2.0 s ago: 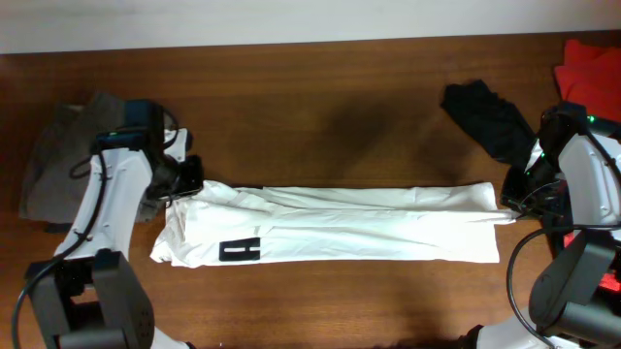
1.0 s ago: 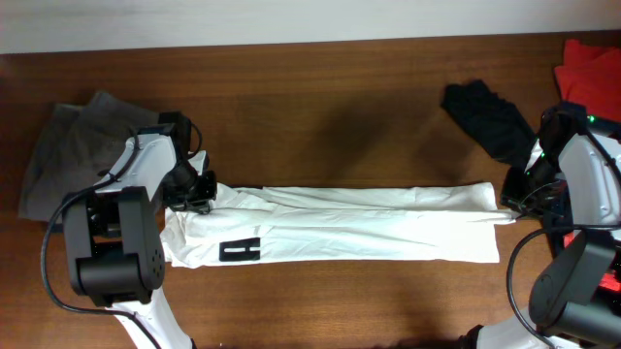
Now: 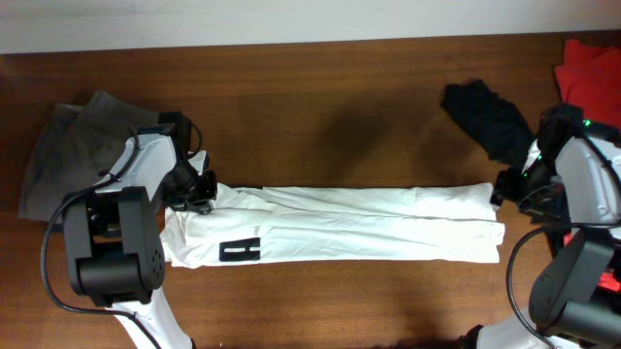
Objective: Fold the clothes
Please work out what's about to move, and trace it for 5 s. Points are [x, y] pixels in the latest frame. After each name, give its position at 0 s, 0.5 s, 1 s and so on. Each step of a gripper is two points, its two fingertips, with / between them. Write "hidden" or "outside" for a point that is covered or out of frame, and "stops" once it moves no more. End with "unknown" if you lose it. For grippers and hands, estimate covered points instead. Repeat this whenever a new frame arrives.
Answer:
white T-shirt with black print: [328, 225] [328, 225] [328, 225] [333, 224] [369, 218] [340, 220] [331, 221] [322, 221] [322, 221] [320, 221] [317, 221]
robot's left gripper: [202, 210]/[207, 209] [202, 210]/[209, 209] [202, 210]/[209, 209] [205, 209]/[211, 208] [206, 202]/[218, 198] stops
robot's right gripper: [495, 209]/[531, 221] [466, 217]/[500, 229] [464, 218]/[489, 228] [468, 225]/[469, 226] [526, 199]/[527, 200] [446, 184]/[447, 184] [380, 196]/[381, 196] [353, 207]/[361, 205] [351, 203]/[362, 201] [374, 204]/[383, 203] [334, 232]/[342, 229]

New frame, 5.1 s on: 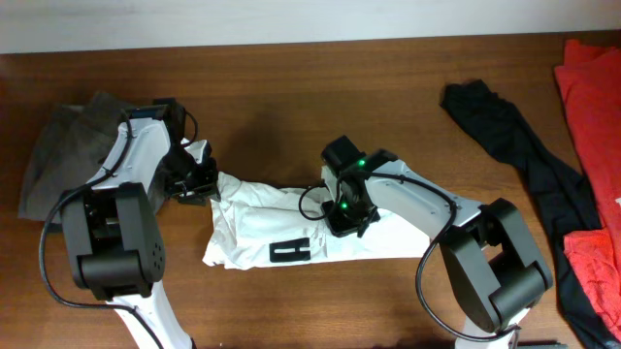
white T-shirt with black print: [316, 221] [316, 221] [316, 221] [317, 222] [301, 220] [275, 216] [286, 217] [297, 218] [309, 219] [317, 220] [319, 220]
robot's left gripper: [206, 202]/[219, 199] [215, 201]/[227, 198] [212, 208]/[226, 205] [217, 221]/[232, 217] [233, 224]/[233, 224] [185, 200]/[185, 200] [198, 189]/[199, 189] [262, 175]/[262, 175] [300, 187]/[300, 187] [326, 195]/[327, 195] [338, 203]/[344, 206]
robot's right gripper: [334, 233]/[340, 231] [376, 197]/[383, 196] [395, 194]/[403, 194] [394, 194]/[403, 193] [395, 194]/[404, 193] [394, 194]/[404, 193] [392, 194]/[406, 193] [390, 212]/[397, 212] [384, 222]/[390, 222] [392, 219]/[394, 219] [428, 199]/[431, 200]

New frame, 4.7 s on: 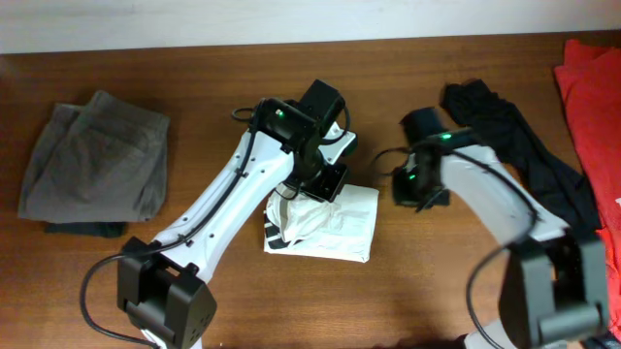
robot's left gripper: [332, 196]/[333, 196] [346, 212]/[367, 221] [262, 151]/[288, 154] [220, 158]/[252, 157] [236, 183]/[266, 181] [254, 187]/[283, 186] [270, 195]/[298, 197] [274, 200]/[302, 203] [274, 200]/[301, 203] [274, 200]/[300, 203] [263, 196]/[290, 197]
robot's right gripper: [408, 201]/[410, 201] [429, 199]/[431, 200] [393, 202]/[397, 202] [330, 225]/[341, 221] [303, 234]/[315, 228] [315, 238]/[316, 237] [350, 243]/[351, 243] [361, 241]/[368, 240] [328, 203]/[340, 201] [313, 202]/[324, 201] [308, 203]/[318, 201]

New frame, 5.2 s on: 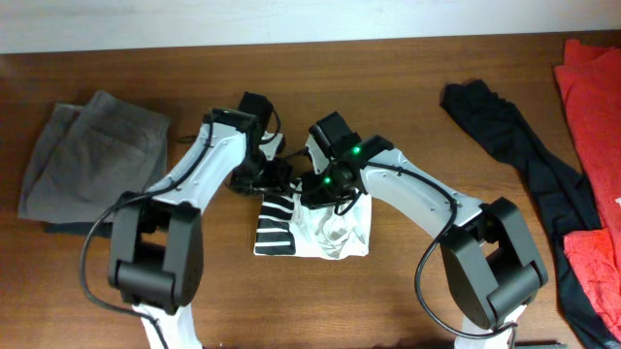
white T-shirt with black print: [314, 218] [314, 218] [321, 220] [336, 223] [344, 225] [347, 224] [344, 222] [342, 223] [342, 222] stops
robot's left gripper: [260, 192]/[288, 193] [244, 185]/[273, 184] [245, 185]/[274, 184] [267, 185]/[295, 188] [277, 184]/[304, 188] [284, 200]/[302, 202] [278, 212]/[291, 214] stops
robot's right gripper: [302, 202]/[312, 200] [303, 204]/[309, 203] [334, 211]/[334, 211] [353, 211]/[354, 211] [368, 207]/[369, 207] [378, 203]/[379, 202] [380, 209]/[394, 207] [360, 210]/[372, 206] [356, 211]/[363, 210] [367, 204]/[367, 204] [383, 180]/[385, 180]

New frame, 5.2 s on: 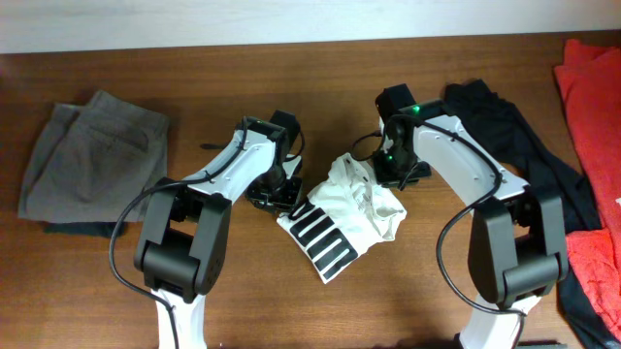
white T-shirt with black print: [342, 216] [342, 216] [342, 216] [343, 215] [341, 217] [341, 218] [342, 219] [342, 219] [342, 219] [342, 219] [307, 195]
robot's left gripper: [276, 211]/[289, 213] [276, 211]/[289, 213] [276, 210]/[289, 213] [276, 210]/[289, 213] [274, 210]/[287, 213] [267, 226]/[281, 228] [268, 242]/[281, 243] [261, 217]/[279, 219] [286, 170]/[318, 180] [300, 172]/[328, 184] [323, 190]/[340, 197]
robot's right gripper: [389, 184]/[396, 183] [381, 200]/[393, 195] [385, 213]/[385, 212] [388, 176]/[395, 173] [396, 187]/[399, 186] [376, 215]/[380, 214] [375, 195]/[383, 193] [376, 197]/[387, 195] [378, 201]/[394, 197] [380, 162]/[401, 158] [387, 166]/[408, 161]

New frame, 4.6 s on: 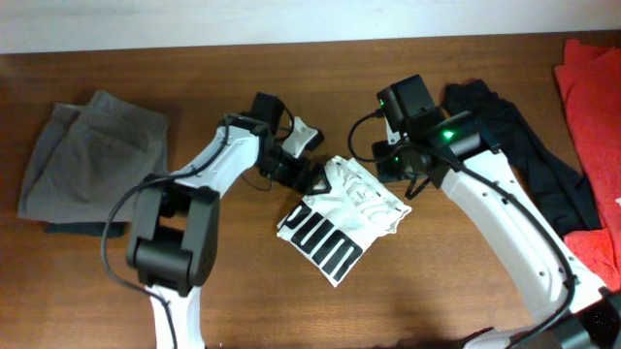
white T-shirt with black print: [342, 219] [299, 189] [256, 160] [212, 136] [167, 139] [122, 141] [85, 143] stops
robot's left gripper: [302, 178]/[329, 188] [330, 195]/[342, 201] [309, 171]/[311, 172] [200, 116]/[203, 116] [119, 110]/[122, 110] [50, 125]/[53, 124] [16, 146]/[61, 122] [114, 118]/[156, 105] [174, 175]/[219, 168] [170, 209]/[219, 200] [164, 178]/[220, 181]
robot's right gripper: [382, 163]/[404, 159] [388, 168]/[409, 163] [392, 171]/[413, 167] [397, 173]/[419, 169] [397, 173]/[419, 169] [397, 173]/[419, 169] [398, 174]/[420, 170] [373, 156]/[425, 146] [392, 151]/[442, 150] [410, 204]/[462, 206] [443, 193]/[499, 199]

